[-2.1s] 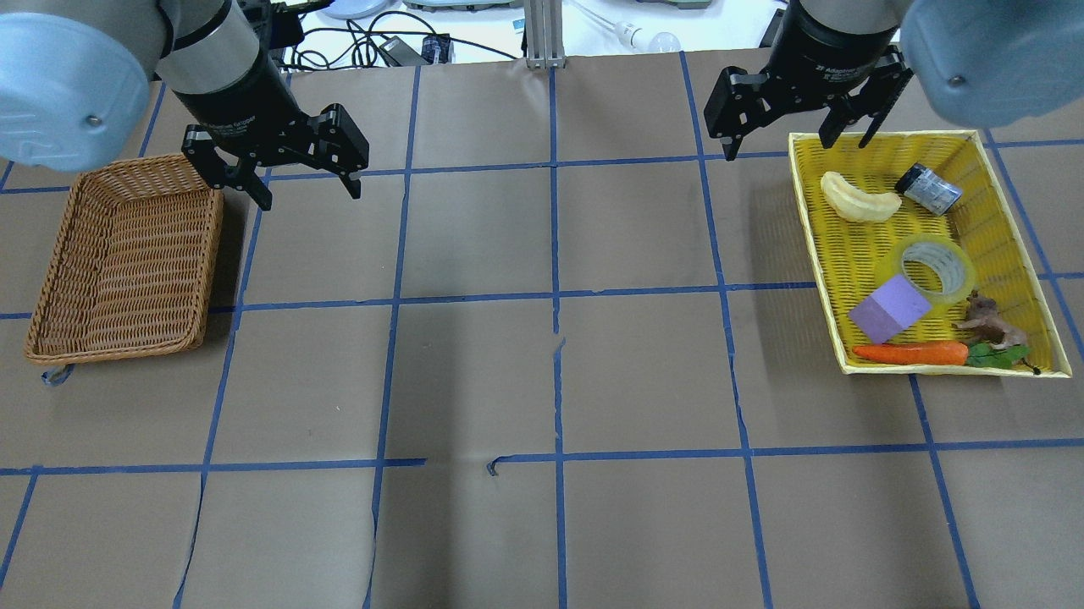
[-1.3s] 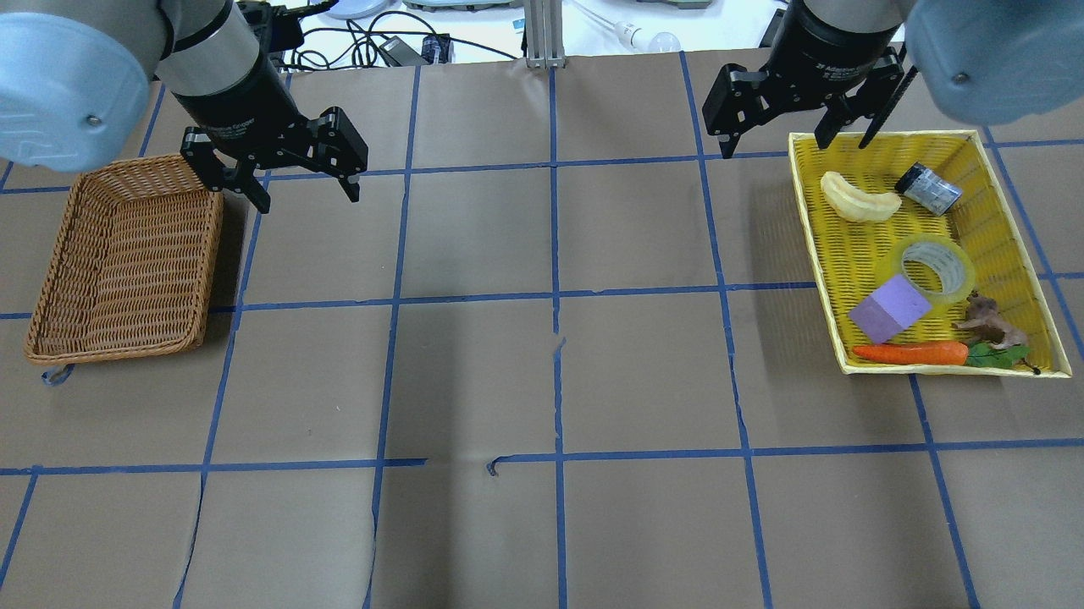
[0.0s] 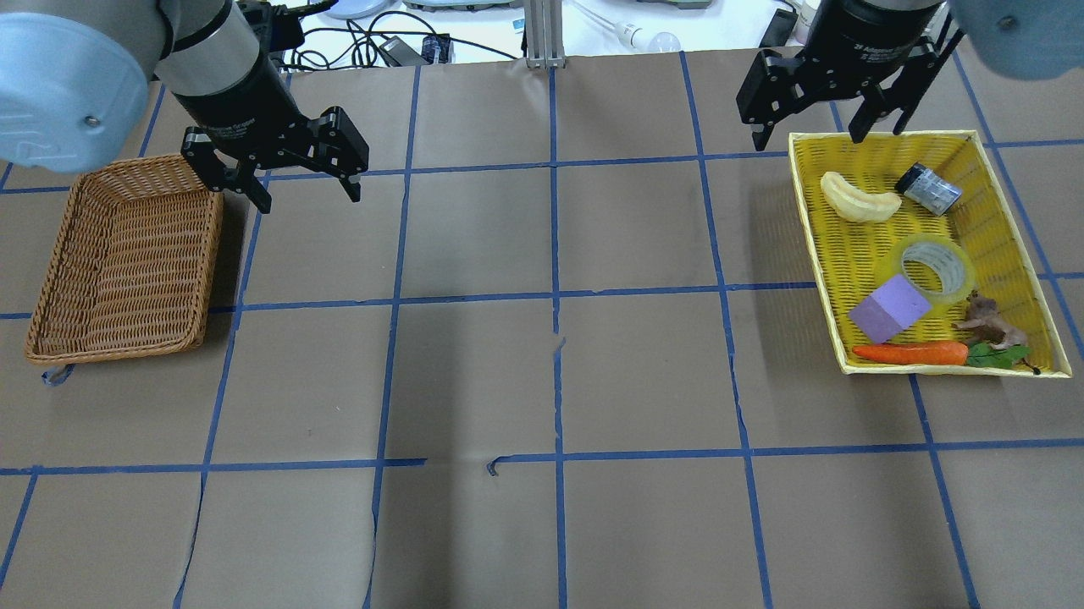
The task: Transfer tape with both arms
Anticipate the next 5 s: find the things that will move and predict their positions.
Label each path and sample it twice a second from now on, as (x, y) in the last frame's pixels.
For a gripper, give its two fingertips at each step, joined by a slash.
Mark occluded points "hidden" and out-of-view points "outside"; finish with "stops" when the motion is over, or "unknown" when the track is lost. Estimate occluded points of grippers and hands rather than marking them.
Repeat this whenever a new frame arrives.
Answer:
yellow tape roll: (932, 272) (932, 272) (932, 272) (932, 272) (930, 270) (906, 232) (882, 193) (780, 173) (630, 188) (556, 212) (554, 219)
robot's right gripper: (762, 142)/(851, 135) (853, 140)/(933, 125) (968, 184)/(1024, 156) (956, 242)/(996, 213) (939, 267)/(968, 247) (951, 253)/(961, 247) (945, 179)/(956, 172) (801, 161)/(814, 155) (650, 177)/(663, 173) (581, 204)/(594, 201) (568, 215)/(594, 210)

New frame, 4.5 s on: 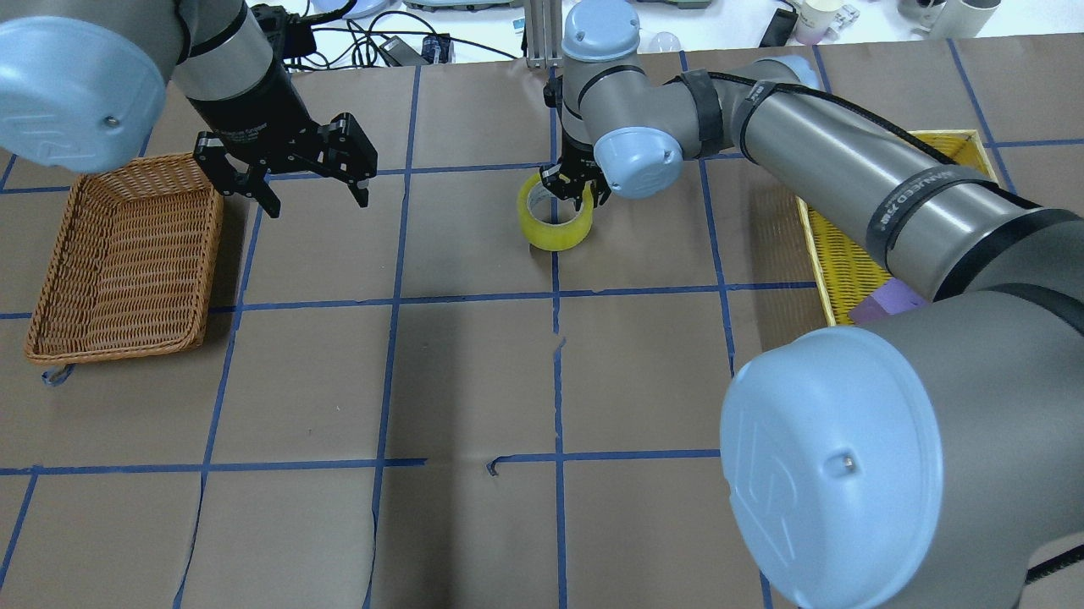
yellow tape roll: (556, 211) (554, 219) (552, 227) (552, 227) (552, 227) (552, 227) (552, 227) (552, 227) (552, 227) (545, 221) (476, 216)
robot's left gripper: (280, 212)/(361, 199) (280, 212)/(361, 199) (280, 210)/(361, 198) (296, 199)/(376, 188) (391, 186)/(465, 181) (452, 186)/(516, 183) (470, 197)/(527, 194) (488, 211)/(542, 206) (492, 222)/(540, 216) (509, 220)/(522, 219) (455, 200)/(468, 199)
robot's right gripper: (582, 203)/(595, 201) (569, 215)/(594, 210) (559, 183)/(619, 171) (650, 142)/(726, 132) (717, 145)/(806, 141) (719, 164)/(809, 161) stops

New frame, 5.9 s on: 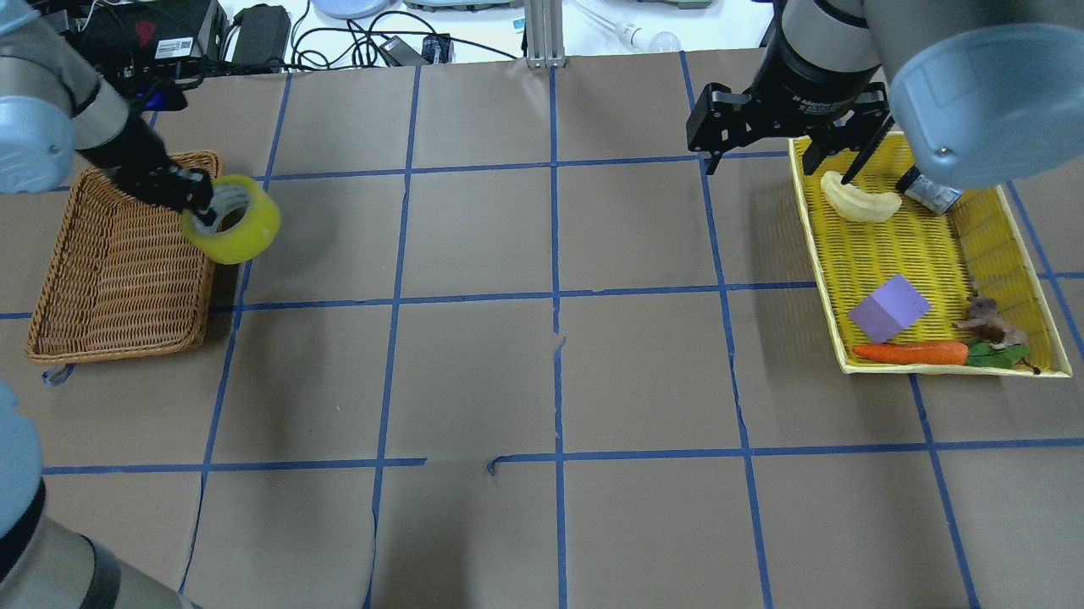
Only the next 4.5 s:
yellow tape roll: (232, 220) (188, 247) (143, 274) (132, 281) stops
robot's left gripper: (172, 229)/(185, 230) (79, 272)/(91, 274) (81, 270)/(99, 273) (111, 219)/(169, 221) (214, 199)/(279, 188) (278, 209)/(353, 197) (274, 222)/(355, 210) (268, 211)/(349, 199) (260, 213)/(343, 202) (253, 221)/(336, 212)

